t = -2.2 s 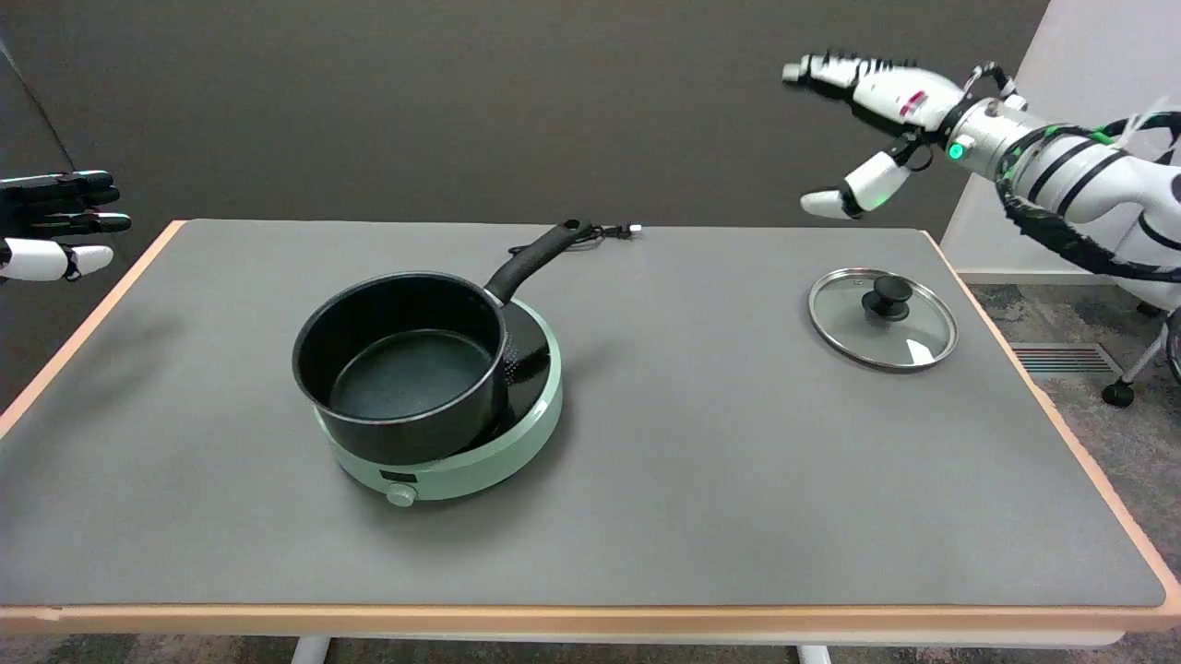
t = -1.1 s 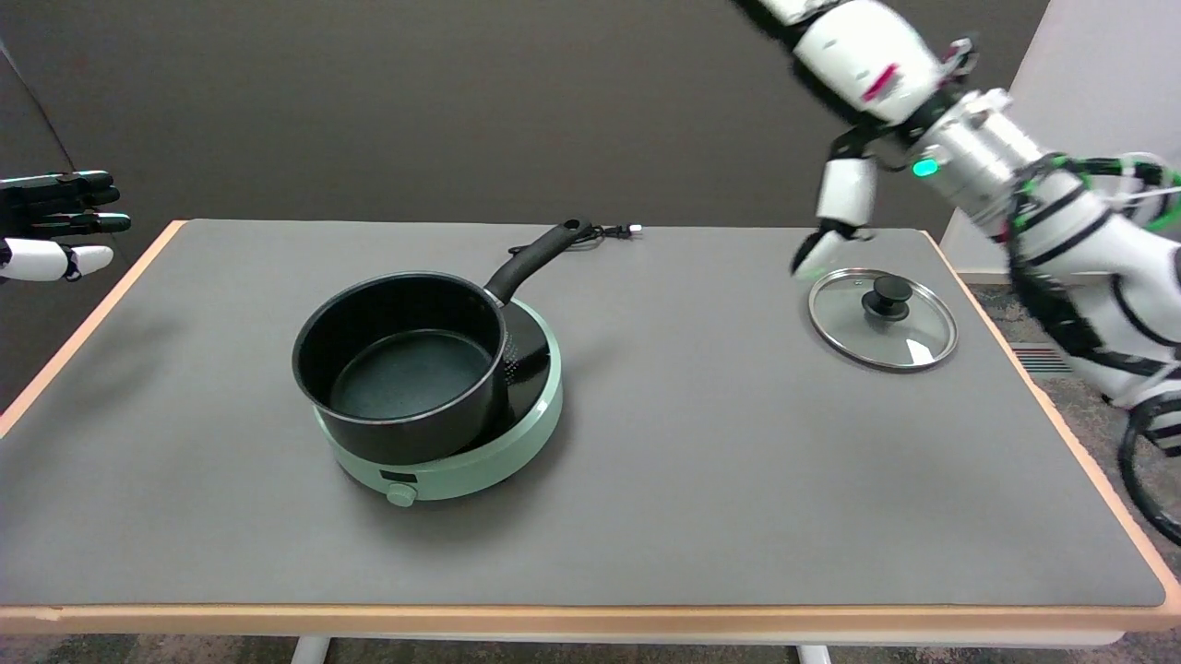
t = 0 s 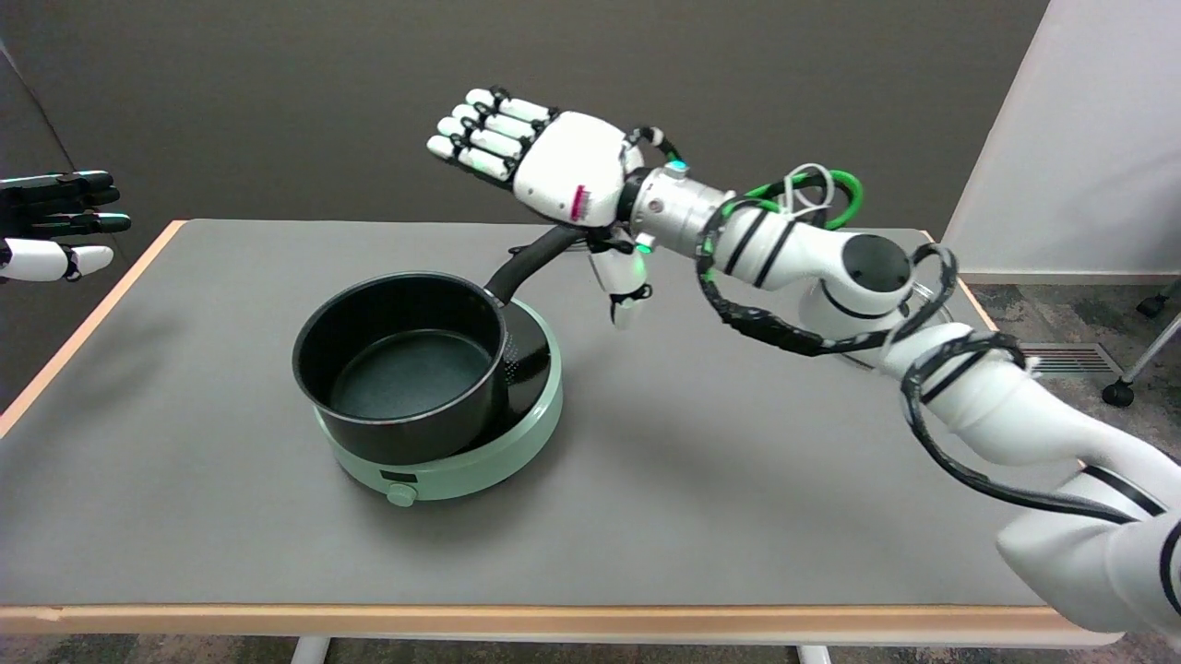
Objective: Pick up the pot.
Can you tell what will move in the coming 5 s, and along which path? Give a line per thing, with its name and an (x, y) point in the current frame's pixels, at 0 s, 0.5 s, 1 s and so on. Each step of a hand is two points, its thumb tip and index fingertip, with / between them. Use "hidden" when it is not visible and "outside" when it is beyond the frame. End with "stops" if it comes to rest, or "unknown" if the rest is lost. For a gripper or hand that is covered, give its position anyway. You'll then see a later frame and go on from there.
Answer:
right robot hand: (622, 325)/(432, 146) (609, 331)/(425, 177) (596, 338)/(419, 208) (591, 346)/(432, 233) (585, 351)/(444, 253) (578, 340)/(462, 259) (573, 331)/(484, 265) (567, 345)/(495, 264) (577, 349)/(498, 267) stops

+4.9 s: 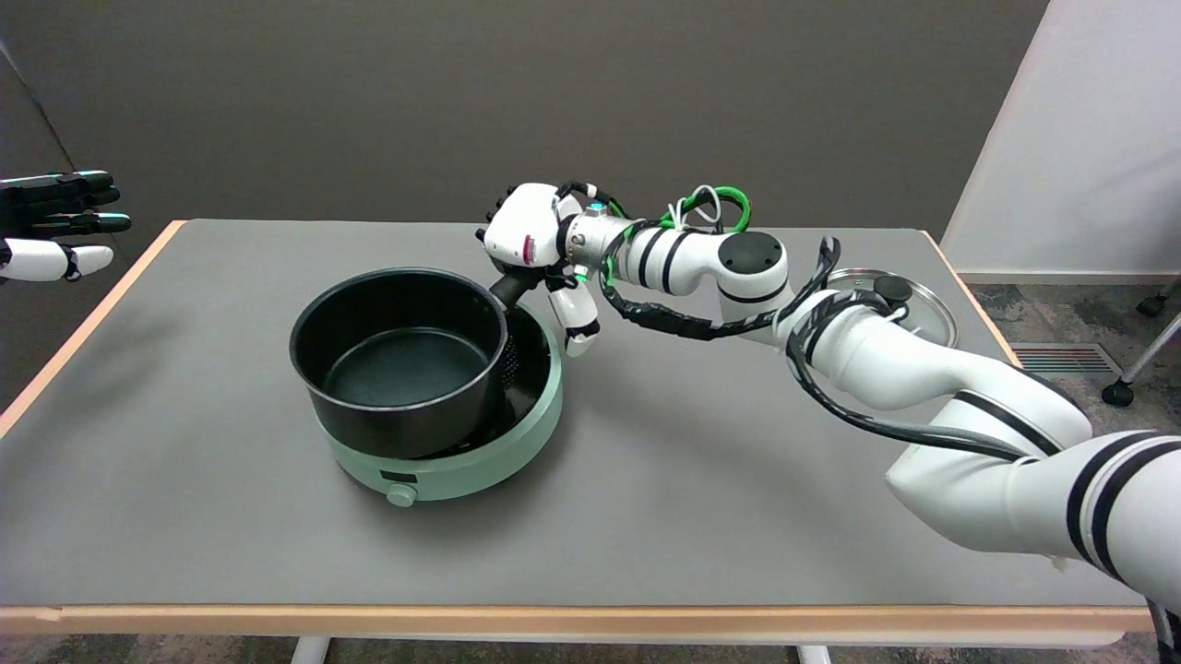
right robot hand: (574, 354)/(500, 273) (583, 340)/(495, 261) (588, 335)/(495, 259) (594, 331)/(495, 259) (602, 328)/(498, 258) (614, 328)/(507, 257) (612, 338)/(503, 262) (593, 334)/(507, 268) (566, 321)/(515, 267) (551, 313)/(519, 264) (562, 318)/(522, 266)

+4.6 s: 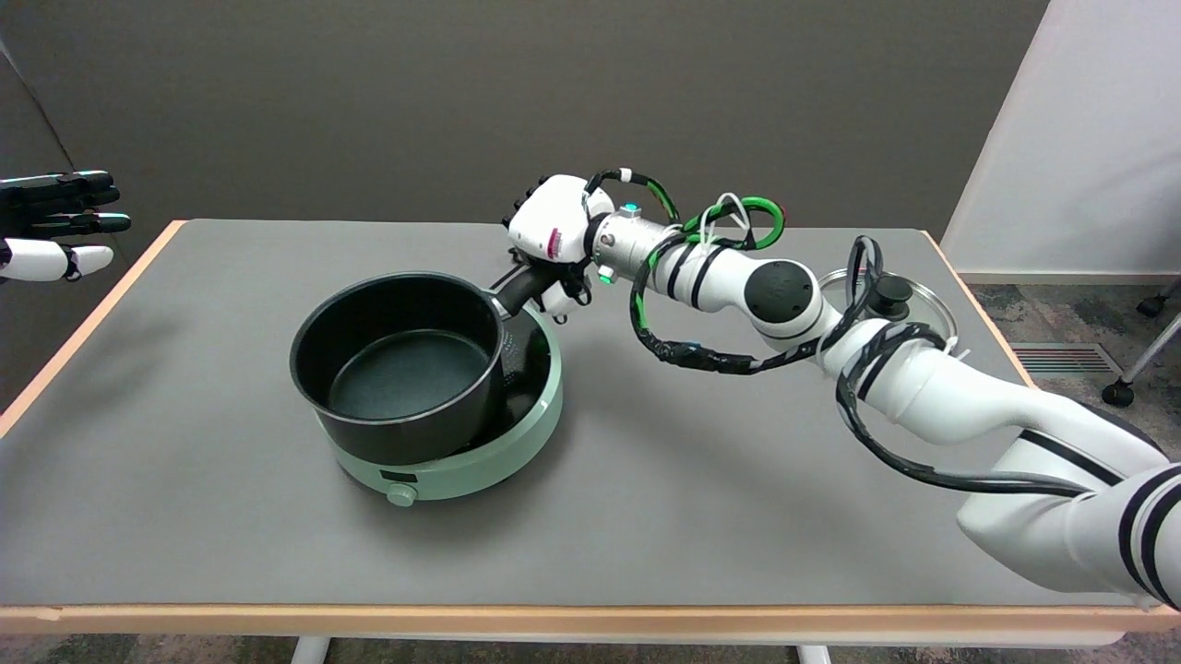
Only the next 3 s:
black saucepan: (408, 361) (407, 363) (406, 363) (407, 359) (414, 345) (447, 300) (493, 239)
right robot hand: (548, 312)/(520, 264) (567, 321)/(523, 267) (576, 326)/(524, 270) (558, 318)/(526, 270) (554, 305)/(534, 263) (587, 274)/(573, 229) (636, 228)/(630, 181)

